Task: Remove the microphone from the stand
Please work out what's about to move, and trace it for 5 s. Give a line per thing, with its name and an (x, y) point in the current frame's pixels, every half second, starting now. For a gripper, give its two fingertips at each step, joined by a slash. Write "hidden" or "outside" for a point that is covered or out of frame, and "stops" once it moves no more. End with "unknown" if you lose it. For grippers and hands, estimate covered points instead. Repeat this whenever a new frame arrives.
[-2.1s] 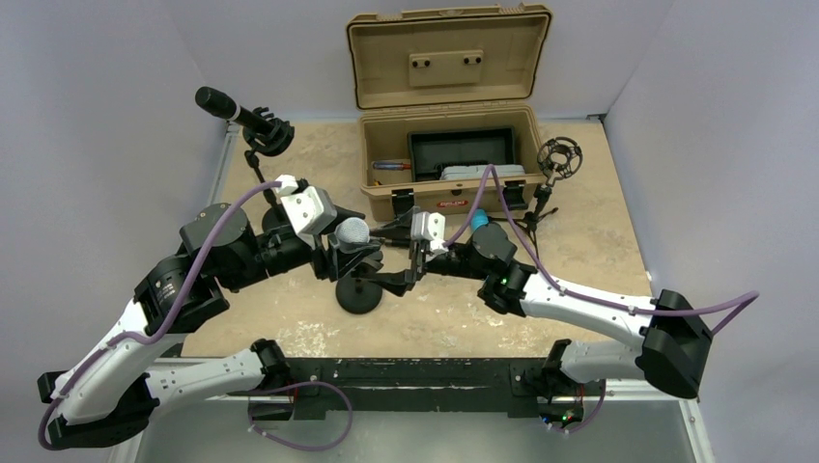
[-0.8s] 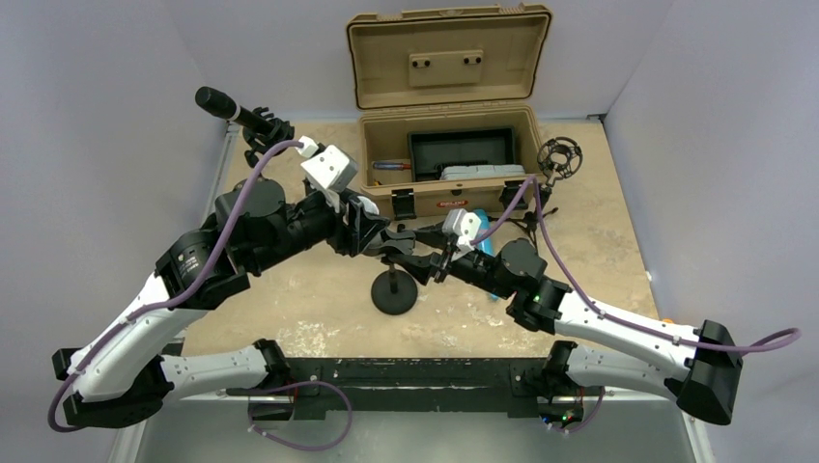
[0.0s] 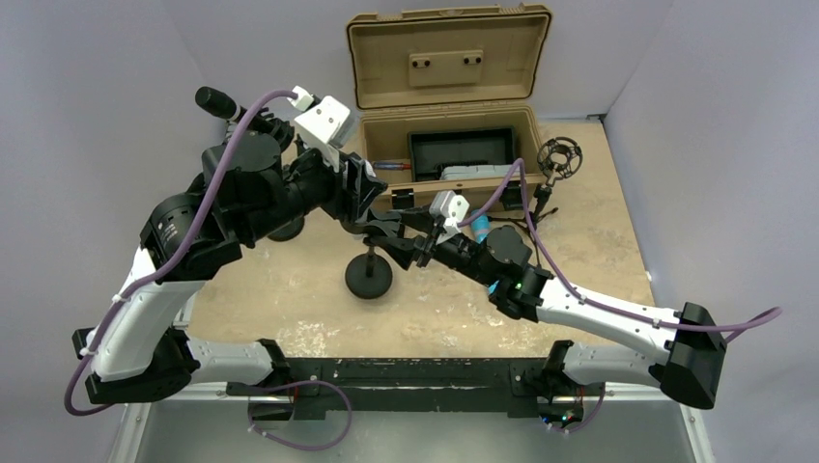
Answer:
white microphone: (361, 194) (371, 210) (380, 213) (378, 212) (374, 210) (374, 214) (373, 213) (370, 200) (365, 176) (322, 165) (281, 205)
short black stand with clip: (370, 256) (384, 264) (388, 266) (388, 267) (389, 270) (389, 272) (386, 272) (386, 269) (384, 262) (387, 262) (393, 263)
robot's left gripper: (365, 165)/(386, 182) (368, 185)/(388, 200) (368, 190)/(398, 213) (388, 184)/(404, 197) (383, 189)/(401, 204) (385, 190)/(403, 206) (386, 189)/(404, 204) (383, 177)/(402, 194) (383, 149)/(402, 169) (357, 146)/(379, 162) (300, 181)/(324, 189)
robot's right gripper: (376, 233)/(387, 213) (383, 245)/(395, 226) (384, 244)/(396, 224) (385, 244)/(396, 225) (381, 257)/(404, 219) (383, 250)/(394, 228) (382, 244)/(390, 229) (376, 244)/(387, 224) (375, 237)/(388, 218) (379, 239)/(392, 219) (393, 242)/(406, 223)

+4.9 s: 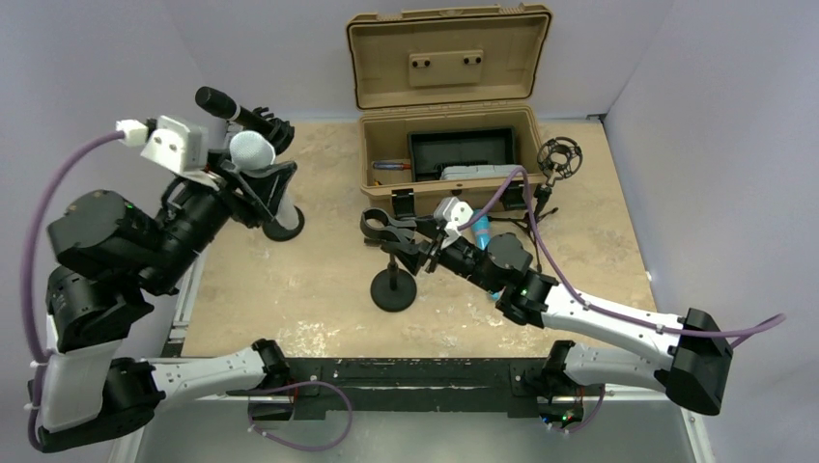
white microphone: (266, 180) (321, 269) (338, 270) (343, 280) stops
short black stand with clip: (390, 262) (399, 265) (401, 262) (401, 262) (401, 262) (401, 262) (401, 264) (401, 266) (403, 270) (406, 269) (416, 259)
robot's left gripper: (275, 149)/(301, 160) (320, 240)/(340, 242) (333, 243)/(352, 241) (338, 253)/(356, 251) (337, 254)/(362, 251) (335, 235)/(366, 232) (349, 221)/(374, 219) (371, 226)/(388, 219) (384, 231)/(393, 228) (391, 240)/(401, 237) (435, 218)/(444, 216)
robot's right gripper: (387, 240)/(400, 221) (399, 244)/(412, 225) (397, 239)/(411, 222) (396, 239)/(410, 221) (396, 238)/(410, 221) (395, 238)/(409, 221) (392, 241)/(414, 213) (412, 239)/(434, 210) (435, 237)/(457, 209) stops

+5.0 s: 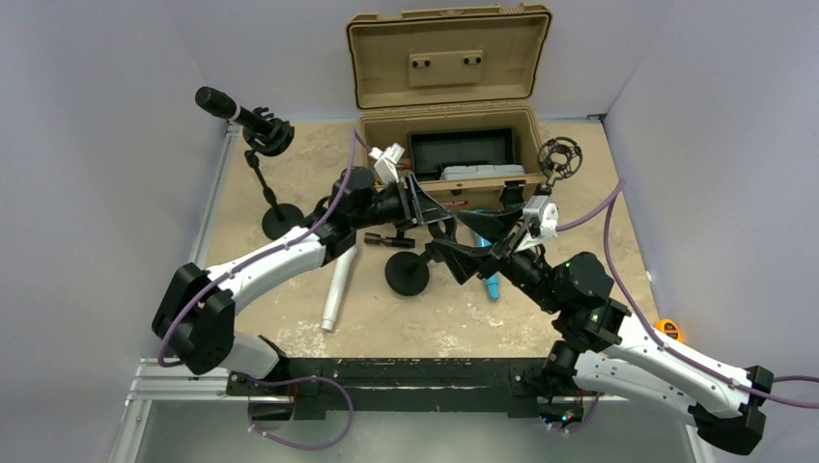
black microphone: (237, 114) (237, 114) (237, 114) (237, 114) (237, 114) (237, 114) (237, 114) (237, 114) (237, 114) (228, 106) (221, 89)
robot's left gripper: (441, 216)/(449, 214) (441, 213)/(449, 209) (408, 223)/(422, 220) (365, 216)/(392, 217) (303, 188)/(344, 190) (238, 172)/(286, 159) (219, 158)/(259, 131) (221, 137)/(256, 111) (225, 119)/(239, 108) (216, 102)/(230, 94) (198, 91)/(213, 82)
robot's right gripper: (433, 239)/(456, 212) (437, 236)/(460, 213) (414, 231)/(440, 211) (397, 227)/(425, 208) (386, 229)/(414, 209) (399, 226)/(428, 205) (414, 228)/(443, 206) (411, 229)/(440, 208) (418, 228)/(448, 207) stops

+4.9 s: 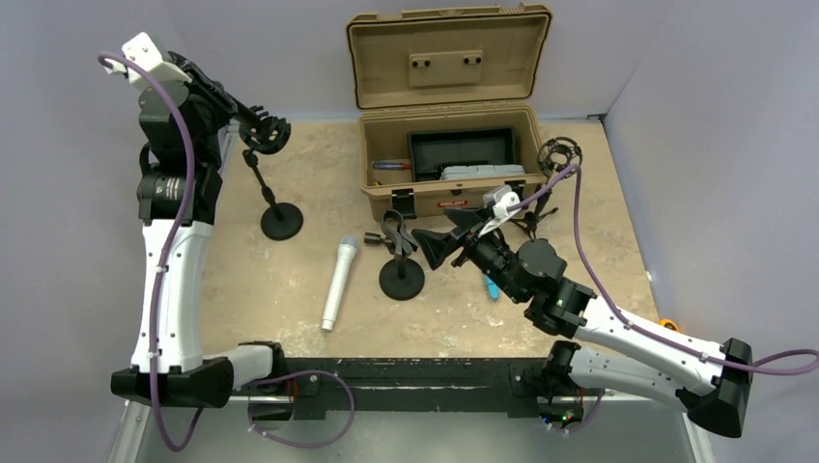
black microphone: (214, 91) (249, 84) (443, 226) (466, 275) (458, 291) stops
robot's left gripper: (201, 93)/(216, 84) (258, 83)/(272, 79) (440, 208)/(451, 208) (459, 268)/(471, 268) (447, 272)/(469, 274) (458, 241)/(489, 248) (349, 150)/(384, 156) (242, 170)/(260, 142) (232, 173)/(234, 144) (244, 165)/(245, 141) (246, 163)/(248, 147)
robot's right gripper: (415, 228)/(444, 209) (463, 206)/(492, 193) (549, 198)/(568, 191) (538, 199)/(558, 194) (536, 201)/(556, 196) (535, 200)/(555, 196) (523, 198)/(545, 194) (515, 198)/(538, 193) stops

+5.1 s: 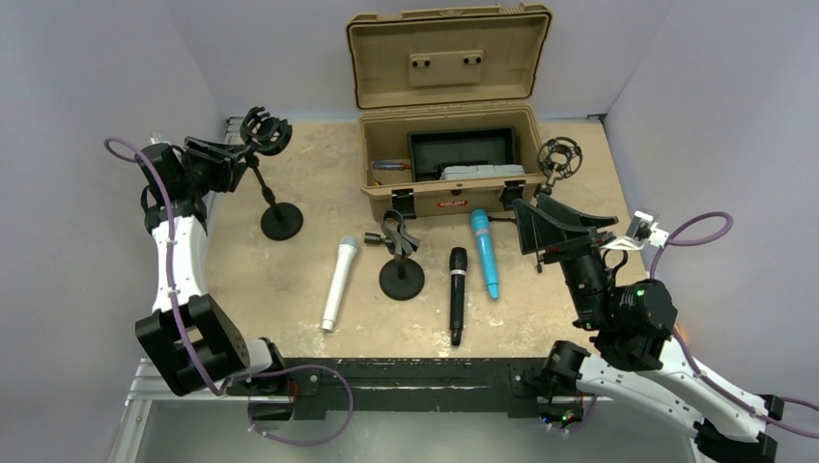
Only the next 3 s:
black round-base stand with shock mount: (271, 174) (274, 182) (278, 187) (281, 192) stops
robot's left gripper: (247, 165)/(249, 150) (250, 180)/(253, 168) (253, 184)/(256, 172) (256, 198)/(262, 180) (250, 166)/(276, 145) (322, 157)/(350, 171) (306, 171)/(336, 200)
robot's right gripper: (514, 198)/(537, 193) (514, 198)/(536, 193) (516, 199)/(538, 194) (523, 200)/(542, 195) (496, 199)/(522, 195) (503, 185)/(530, 185) (552, 162)/(575, 168)

